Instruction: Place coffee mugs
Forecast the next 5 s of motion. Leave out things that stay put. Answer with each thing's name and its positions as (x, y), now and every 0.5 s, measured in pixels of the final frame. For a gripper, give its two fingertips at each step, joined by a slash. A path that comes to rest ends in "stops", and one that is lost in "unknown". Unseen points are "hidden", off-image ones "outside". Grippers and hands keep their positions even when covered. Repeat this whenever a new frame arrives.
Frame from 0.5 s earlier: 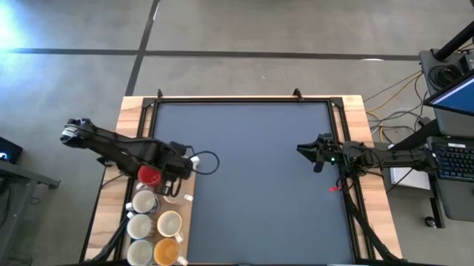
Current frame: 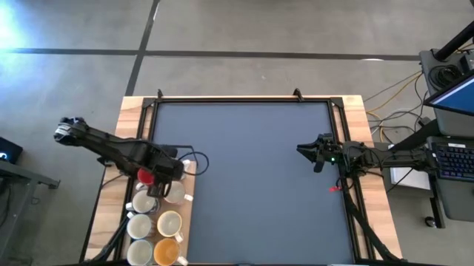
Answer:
robot's left gripper: (171, 178)/(171, 179) (174, 181)/(174, 182) (172, 180)/(172, 182) (172, 177)/(171, 182) (170, 162)/(168, 167) (166, 150)/(165, 156) (162, 144)/(162, 149) (160, 145)/(158, 151) (167, 156)/(165, 162) (171, 160)/(169, 165) (173, 161)/(171, 166)

